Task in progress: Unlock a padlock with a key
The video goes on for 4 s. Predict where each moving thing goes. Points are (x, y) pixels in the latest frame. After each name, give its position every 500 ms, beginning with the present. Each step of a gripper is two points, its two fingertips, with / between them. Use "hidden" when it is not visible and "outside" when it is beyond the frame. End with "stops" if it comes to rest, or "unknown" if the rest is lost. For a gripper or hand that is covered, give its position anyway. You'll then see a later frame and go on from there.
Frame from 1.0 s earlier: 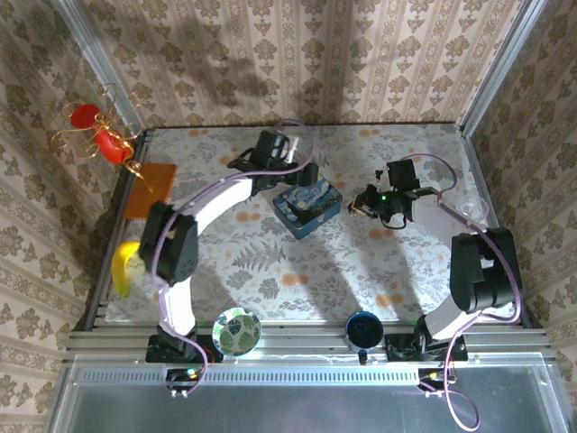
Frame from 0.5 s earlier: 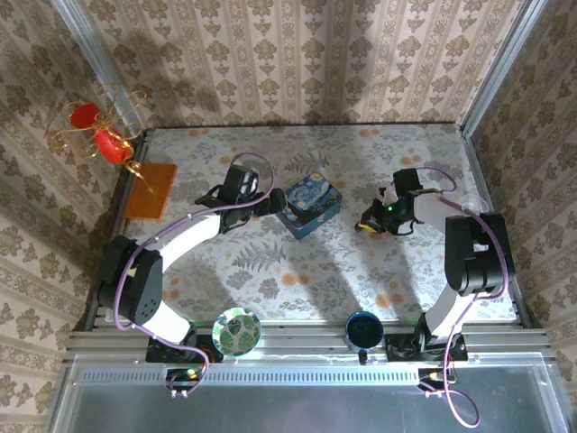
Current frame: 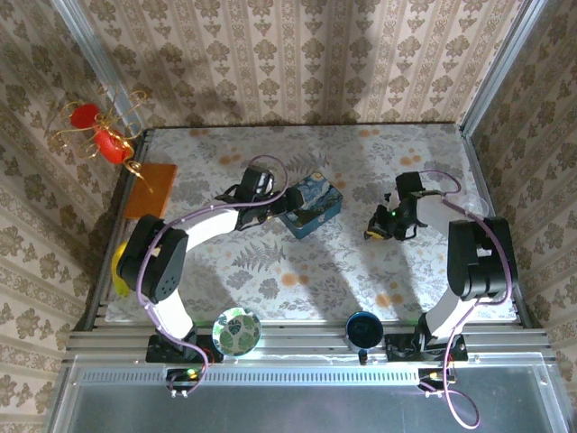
blue Starry Night tin box: (308, 205) (314, 203) (319, 200) (324, 198) stops
robot's left gripper: (279, 205)/(302, 196) (294, 186)/(314, 175) (274, 179)/(296, 166) (203, 191)/(233, 181) (158, 218)/(191, 209) (164, 206)/(196, 202) (175, 204)/(205, 203) stops
robot's right gripper: (370, 231)/(370, 232) (372, 238)/(374, 239) (373, 239)/(382, 244) (386, 219)/(405, 229) (402, 209)/(427, 218) (405, 195)/(437, 204) (401, 201)/(433, 207) (386, 198)/(417, 198) (383, 199)/(414, 197)

